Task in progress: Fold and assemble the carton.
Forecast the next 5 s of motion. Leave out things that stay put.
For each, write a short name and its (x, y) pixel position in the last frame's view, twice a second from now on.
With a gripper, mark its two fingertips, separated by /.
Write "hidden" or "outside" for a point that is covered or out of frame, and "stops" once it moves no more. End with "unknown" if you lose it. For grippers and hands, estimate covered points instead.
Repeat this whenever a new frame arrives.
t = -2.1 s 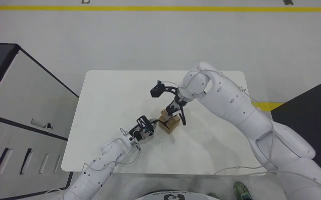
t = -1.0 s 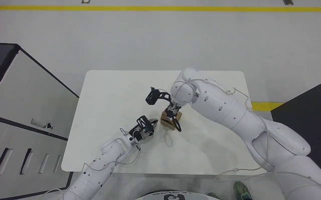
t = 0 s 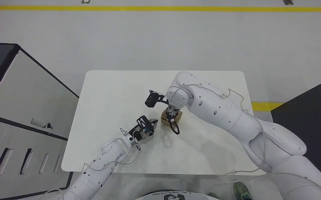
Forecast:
robot's left gripper: (158, 120)/(158, 120) (158, 120)/(158, 120) (158, 120)/(158, 120) (158, 120)/(158, 120) (158, 120)/(158, 120) (158, 120)/(158, 120) (158, 120)/(158, 120) (158, 120)/(158, 120) (158, 120)/(158, 120) (156, 117)/(160, 123) (155, 118)/(175, 139)
robot's right gripper: (169, 120)/(173, 112) (171, 118)/(173, 114) (171, 117)/(172, 115) (171, 118)/(172, 116) (168, 121)/(173, 113) (168, 124)/(172, 118) (164, 117)/(170, 110) (163, 107)/(179, 99) (183, 102)/(186, 100) (200, 109)/(197, 103) (200, 109)/(197, 103)

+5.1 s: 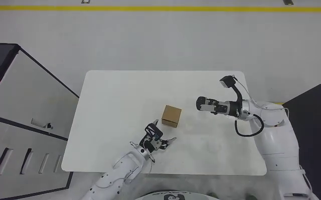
brown cardboard carton: (172, 116) (172, 116) (172, 116) (172, 116) (172, 115) (171, 115) (169, 114) (165, 111) (160, 108) (156, 106) (153, 105)
robot's left gripper: (155, 119)/(177, 139) (155, 118)/(179, 133) (154, 118)/(179, 129) (157, 117)/(183, 125) (160, 115)/(181, 121) (162, 117)/(178, 123) (159, 113)/(176, 119) (156, 109)/(172, 115) (151, 104)/(166, 114) (151, 107)/(164, 122) (141, 97)/(154, 116)

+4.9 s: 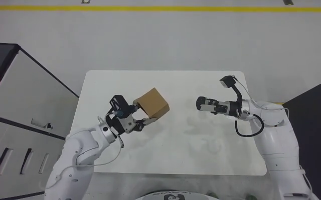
brown cardboard carton: (153, 104) (152, 105) (144, 91) (142, 82) (141, 81) (148, 90) (155, 94) (164, 89) (172, 84) (173, 80) (167, 77)
robot's left gripper: (143, 100)/(156, 118) (144, 97)/(154, 122) (135, 79)/(146, 107) (131, 65)/(142, 97) (132, 66)/(143, 100) (139, 72)/(145, 109) (149, 79)/(154, 119) (158, 74)/(161, 113) (168, 64)/(166, 97) (166, 62)/(165, 93) (157, 65)/(159, 89)

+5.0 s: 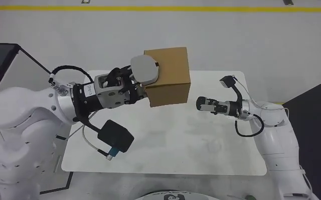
brown cardboard carton: (167, 77) (165, 81) (162, 82) (152, 77) (145, 69) (145, 67) (146, 67) (146, 67) (142, 63) (141, 66) (143, 76)
robot's left gripper: (157, 65)/(159, 89) (157, 68)/(160, 89) (151, 70)/(154, 95) (143, 61)/(152, 94) (134, 58)/(149, 89) (137, 61)/(148, 88) (140, 65)/(144, 88) (140, 64)/(141, 85) (140, 61)/(135, 83) (139, 62)/(131, 85) (145, 71)/(132, 101)

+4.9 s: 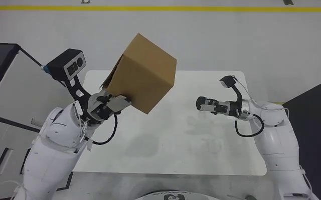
brown cardboard carton: (142, 74) (149, 82) (149, 91) (151, 97) (160, 100) (164, 101) (169, 101) (170, 96) (168, 86) (171, 76) (171, 75)
robot's left gripper: (144, 69)/(130, 97) (149, 74)/(139, 107) (151, 80)/(135, 119) (153, 84)/(135, 125) (157, 87)/(152, 127) (160, 88)/(161, 127) (163, 87)/(168, 123) (162, 81)/(167, 117) (155, 63)/(160, 98) (158, 55)/(163, 93) (169, 53)/(169, 84)

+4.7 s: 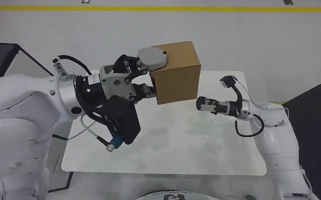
brown cardboard carton: (175, 73) (169, 76) (163, 78) (159, 76) (156, 73) (158, 78) (158, 82) (171, 108) (170, 114) (172, 118) (171, 119)
robot's left gripper: (165, 53)/(166, 89) (166, 55)/(170, 86) (147, 58)/(168, 99) (138, 56)/(164, 98) (139, 57)/(164, 98) (146, 62)/(158, 95) (149, 68)/(158, 99) (164, 98)/(167, 121) (164, 105)/(166, 126) (168, 110)/(169, 129) (164, 109)/(165, 127)

